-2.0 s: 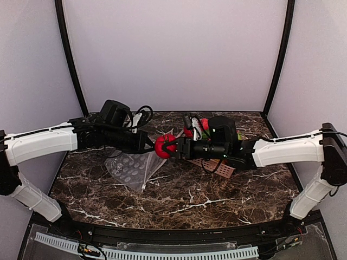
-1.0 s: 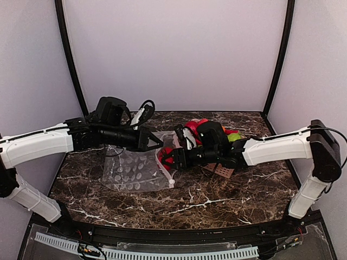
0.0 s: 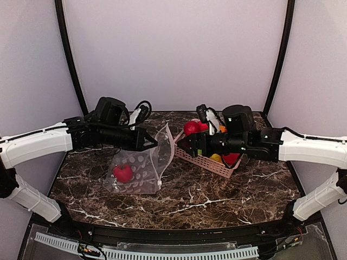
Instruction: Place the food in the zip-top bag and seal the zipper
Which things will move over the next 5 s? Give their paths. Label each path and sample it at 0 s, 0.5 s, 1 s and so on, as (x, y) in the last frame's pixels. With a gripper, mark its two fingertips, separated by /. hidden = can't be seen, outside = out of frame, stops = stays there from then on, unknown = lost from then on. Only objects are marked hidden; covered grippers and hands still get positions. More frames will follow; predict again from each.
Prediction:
clear zip-top bag: (140, 164) (135, 161) (134, 161) (134, 161) (134, 161) (134, 161) (134, 162) (133, 164) stops
red tomato: (123, 173) (120, 173) (120, 173) (120, 173) (120, 173) (120, 173) (120, 173) (120, 173) (120, 173) (117, 172) (114, 172)
red apple: (231, 155) (231, 155) (231, 155) (231, 155) (231, 155) (234, 148) (218, 140) (181, 137) (156, 141) (155, 151) (154, 162)
robot's left gripper: (156, 144)/(156, 144) (145, 140)/(145, 140) (144, 142)/(145, 142) stops
robot's right gripper: (179, 143)/(195, 140) (223, 141)/(244, 141) (226, 151)/(245, 150) (222, 153)/(240, 151) (223, 153)/(238, 151) (225, 149)/(240, 148) (217, 133)/(228, 135) (169, 138)/(176, 135) (150, 141)/(158, 139) (152, 155)/(164, 152) (151, 157)/(167, 153)

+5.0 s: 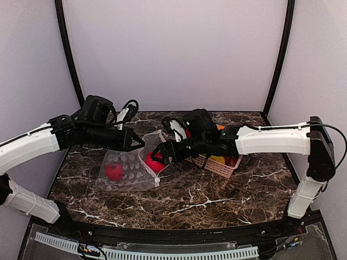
red apple: (156, 161) (128, 175) (127, 175) (127, 175) (127, 175) (127, 175) (127, 175) (127, 175) (125, 175) (123, 176) (120, 177)
red apple: hidden hidden (214, 145) (214, 145) (214, 145) (214, 145) (214, 145) (215, 139) (196, 132) (170, 137) (154, 151)
robot's right gripper: (151, 157)/(167, 152) (151, 158)/(168, 152) (158, 141)/(175, 135) (200, 138)/(219, 137) (207, 143)/(227, 146) (205, 146)/(224, 147) (206, 144)/(222, 145) (207, 142)/(222, 143) (198, 126)/(212, 125) (156, 147)/(166, 140) (144, 156)/(157, 149)

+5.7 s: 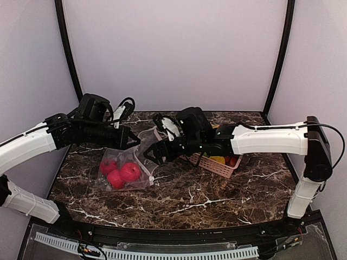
red pomegranate: hidden (191, 129) (191, 129) (191, 129) (191, 129) (191, 129) (191, 129) (179, 129) (161, 138) (146, 157) (139, 167)
robot's right gripper: (144, 156)/(161, 147) (157, 135)/(176, 126) (185, 124)/(206, 122) (181, 126)/(200, 124) (182, 129)/(199, 126) (185, 130)/(199, 126) (185, 129)/(198, 126) (182, 110)/(194, 109) (156, 142)/(163, 135) (142, 153)/(152, 146) (141, 152)/(155, 143)

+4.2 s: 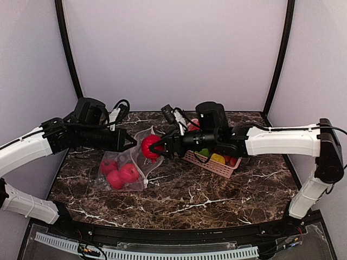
red pomegranate: (152, 147) (143, 161) (139, 168) stops
robot's right gripper: (150, 149)/(157, 142) (141, 152)/(153, 144) (141, 152)/(155, 143) (155, 131)/(172, 119) (191, 126)/(210, 121) (197, 125)/(214, 121) (196, 125)/(211, 120) (197, 127)/(209, 123) (197, 124)/(208, 121) (198, 108)/(212, 106) (197, 125)/(212, 121)

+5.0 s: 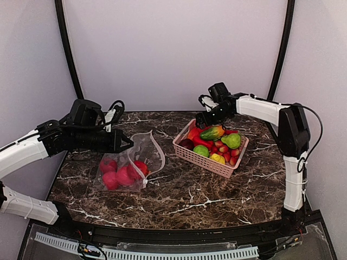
clear zip-top bag: (130, 164) (130, 164) (130, 164) (130, 164) (130, 164) (128, 164) (127, 165) (127, 165) (127, 164) (127, 158) (139, 140)
red tomato: (108, 166) (108, 166) (108, 166) (108, 166) (108, 166) (106, 166) (105, 166) (105, 166) (105, 166) (110, 164) (157, 147)
red apple: (111, 180) (111, 180) (111, 180) (111, 180) (111, 180) (108, 180) (105, 181) (105, 181) (104, 181) (109, 179) (152, 171)
red apple: (125, 175) (125, 175) (125, 175) (125, 175) (125, 175) (123, 176) (121, 177) (121, 177) (120, 176) (122, 174) (156, 159)
red pomegranate: (138, 170) (138, 170) (138, 170) (138, 170) (138, 170) (135, 171) (133, 173) (133, 173) (132, 172) (132, 169) (150, 155)
small red apple: (204, 126) (204, 126) (204, 125) (201, 94) (160, 139) (146, 153) (150, 167) (149, 166) (148, 165) (144, 162) (132, 147)
robot's left gripper: (132, 144)/(132, 144) (132, 144)/(132, 144) (132, 144)/(132, 144) (132, 144)/(132, 144) (132, 144)/(132, 144) (132, 144)/(132, 144) (132, 144)/(132, 144) (131, 143)/(131, 143) (130, 142)/(130, 142) (123, 127)/(123, 127) (107, 112)/(108, 112)
robot's right gripper: (197, 125)/(212, 121) (199, 127)/(210, 123) (199, 126)/(209, 122) (197, 93)/(207, 91) (156, 141)/(162, 134) (139, 151)/(149, 144) (139, 152)/(155, 143) (155, 158)/(168, 154) (158, 164)/(166, 163) (156, 155)/(156, 155) (146, 126)/(146, 126)

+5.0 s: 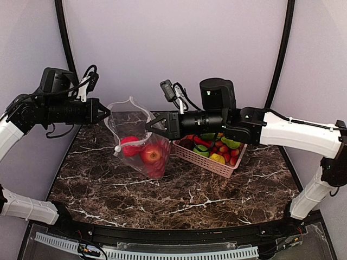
clear zip-top bag: (140, 138) (130, 150) (130, 148) (128, 140) (127, 137) (118, 139) (123, 146) stops
red tomato: (160, 146) (127, 184) (127, 181) (127, 176) (124, 173) (104, 161) stops
red apple: (156, 170) (125, 189) (124, 183) (125, 178) (122, 174) (103, 163) stops
red apple: (159, 158) (129, 176) (131, 169) (132, 163) (130, 160) (113, 158) (116, 163) stops
red pomegranate: (151, 154) (133, 166) (138, 156) (135, 148) (133, 144) (119, 146) (126, 152) (126, 152) (125, 152) (124, 153) (123, 154)
small red apple: (131, 146) (134, 157) (139, 152) (134, 144) (131, 142) (122, 139) (130, 146) stops
robot's left gripper: (109, 113)/(109, 113) (118, 119)/(118, 119) (119, 119)/(120, 119) (116, 117)/(116, 117) (112, 105)/(112, 105) (112, 111)/(112, 111) (120, 128)/(120, 128) (119, 128)/(120, 128) (117, 127)/(118, 127) (115, 126)/(116, 126) (115, 128)/(115, 128)
robot's right gripper: (146, 128)/(146, 128) (145, 136)/(145, 136) (145, 141)/(145, 141) (146, 133)/(150, 133) (173, 118)/(191, 116) (193, 130)/(207, 128) (188, 140)/(199, 137) (180, 144)/(191, 140) (180, 145)/(190, 142) (181, 132)/(190, 131) (180, 146)/(192, 143)

